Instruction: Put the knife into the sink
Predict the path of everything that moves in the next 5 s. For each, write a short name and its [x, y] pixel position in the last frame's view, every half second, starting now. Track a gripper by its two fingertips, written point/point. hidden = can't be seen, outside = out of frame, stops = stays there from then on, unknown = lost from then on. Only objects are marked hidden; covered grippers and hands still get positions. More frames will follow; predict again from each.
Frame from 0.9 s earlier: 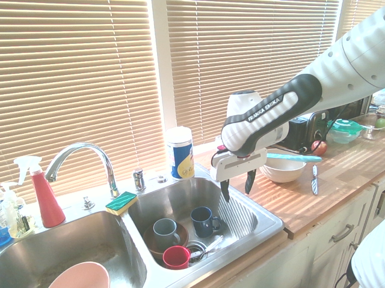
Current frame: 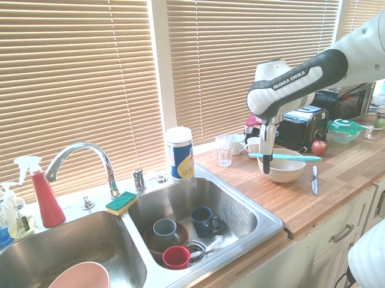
light blue knife: [286, 157] [286, 157] [286, 157] [286, 157] [286, 157] [283, 157] [280, 151] [272, 141] [257, 136] [220, 169] [201, 199]
robot gripper: [266, 174]/[270, 161] [280, 165]/[282, 154] [285, 164]/[287, 154] [288, 164]/[290, 155] [291, 165]/[294, 157] [289, 164]/[291, 157] [284, 157]/[287, 151] [274, 146]/[276, 141] [251, 145]/[257, 140] [218, 176]/[226, 172] [201, 205]/[209, 202]

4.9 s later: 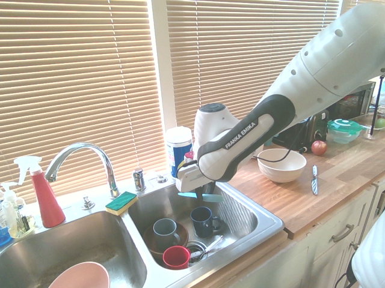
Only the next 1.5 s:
light blue knife: [201, 197] [202, 213] [202, 229] [203, 241]
robot gripper: [200, 203]/[209, 199] [202, 222]/[210, 218] [204, 242]/[212, 237] [206, 257]/[214, 253]

